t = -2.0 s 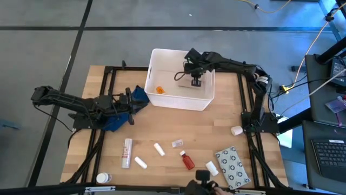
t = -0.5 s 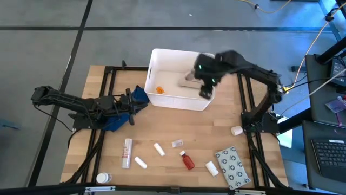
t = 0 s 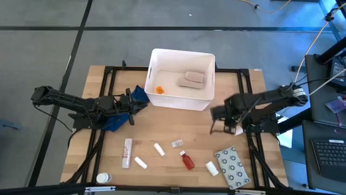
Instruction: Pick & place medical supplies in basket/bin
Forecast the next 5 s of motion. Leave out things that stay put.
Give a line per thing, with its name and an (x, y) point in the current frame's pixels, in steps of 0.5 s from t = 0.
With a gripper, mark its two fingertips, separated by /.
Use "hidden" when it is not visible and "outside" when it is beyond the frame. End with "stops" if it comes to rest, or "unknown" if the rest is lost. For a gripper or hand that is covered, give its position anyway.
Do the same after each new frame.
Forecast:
white pill jar: (237, 131) hidden hidden hidden hidden hidden hidden (193, 94) stops
robot's left gripper: (148, 103)/(148, 105) (148, 103)/(148, 105) (148, 103)/(148, 105) (148, 103)/(148, 105) (148, 103)/(148, 105) (148, 103)/(148, 105) (148, 106)/(148, 108) (148, 107)/(148, 109) (148, 109)/(148, 113) (152, 125)/(152, 131) (131, 133)/(135, 135)
robot's right gripper: (230, 123)/(231, 117) (238, 133)/(237, 127) (235, 132)/(235, 130) (226, 130)/(226, 130) (203, 92)/(203, 92) (192, 81)/(192, 81) (192, 93)/(192, 93) (195, 95)/(195, 93) (193, 84)/(195, 80) (195, 100)/(196, 95) (199, 106)/(200, 100)

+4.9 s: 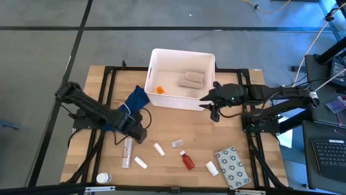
tall white spray bottle: (127, 153) (127, 153) (126, 153) (125, 154) (130, 145) (149, 104) (171, 73) (185, 82) hidden hidden hidden
robot's left gripper: (133, 129)/(137, 132) (123, 144)/(128, 146) (123, 148)/(128, 149) (125, 149)/(126, 149) (132, 140)/(132, 140) (154, 111)/(154, 111) (174, 79)/(174, 79) (193, 86)/(193, 86) (197, 92)/(197, 93) (197, 91)/(197, 92) (187, 77)/(187, 80)
robot's right gripper: (199, 106)/(200, 100) (201, 107)/(202, 101) (203, 107)/(203, 102) (204, 108)/(204, 103) (204, 108)/(204, 103) (209, 110)/(210, 105) (213, 110)/(215, 105) (213, 109)/(215, 105) stops

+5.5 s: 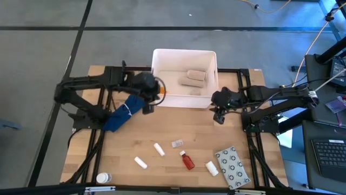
white gauze roll: (159, 149) (159, 149) (159, 149) (159, 149) (159, 149) (158, 148) (167, 136) (189, 85) (203, 81) (200, 90) (201, 94)
robot's left gripper: (159, 99)/(159, 99) (151, 116)/(151, 116) (150, 121)/(150, 122) (153, 135)/(151, 141) (161, 150)/(159, 156) (159, 146)/(158, 151) (169, 137)/(169, 139) (190, 85)/(190, 88) (205, 82)/(205, 84) (202, 88)/(202, 92) (201, 87)/(202, 92)
robot's right gripper: (210, 110)/(211, 105) (189, 131)/(188, 126) (166, 143)/(165, 138) (171, 147)/(170, 141) (180, 157)/(180, 151) (186, 165)/(185, 159) (200, 156)/(200, 150) (206, 149)/(206, 143) stops

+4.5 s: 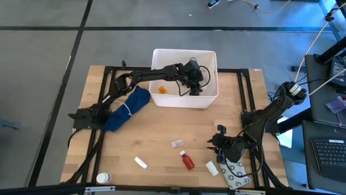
white gauze roll: (141, 162) (141, 162) (141, 162) (141, 162) hidden hidden hidden (176, 114) (196, 74) (200, 79) (203, 84)
robot's left gripper: (202, 88)/(202, 92) (201, 87)/(202, 92) (184, 95)/(182, 101) (150, 134)/(148, 140) (141, 154)/(139, 161) (142, 159)/(139, 165) (144, 159)/(143, 160) (174, 113)/(174, 115) (196, 76)/(196, 78) (199, 87)/(199, 89) (199, 89)/(199, 93)

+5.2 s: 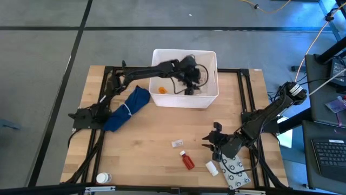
robot's left gripper: (200, 84)/(200, 89) (189, 78)/(188, 83) (169, 111)/(168, 115) (163, 135)/(161, 139) (174, 130)/(173, 135) (174, 129)/(174, 133) (175, 127)/(175, 134) (174, 135)/(174, 143) (179, 139)/(178, 146) (178, 142)/(178, 148) (178, 137)/(177, 142)
robot's right gripper: (202, 145)/(202, 139) (202, 145)/(203, 139) (199, 143)/(199, 137) (187, 147)/(186, 141) (184, 143)/(183, 138) (190, 145)/(190, 140) (195, 146)/(195, 136) (202, 139)/(203, 129) stops

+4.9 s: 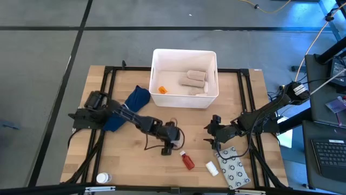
small wrapped bandage packet: (176, 142) hidden hidden hidden hidden (169, 82) (169, 85) (168, 88) stops
robot's left gripper: (178, 141)/(177, 146) (179, 94)/(180, 100) (173, 64)/(174, 69) (173, 72)/(174, 76) (170, 73)/(171, 79) (172, 66)/(173, 72) (186, 97)/(183, 105) (185, 147)/(178, 153) (186, 152)/(180, 158) stops
robot's right gripper: (203, 140)/(204, 129) (203, 138)/(204, 128) (201, 130)/(203, 120) (200, 127)/(203, 117) (200, 127)/(203, 117) (201, 129)/(203, 119) (202, 129)/(204, 119) stops

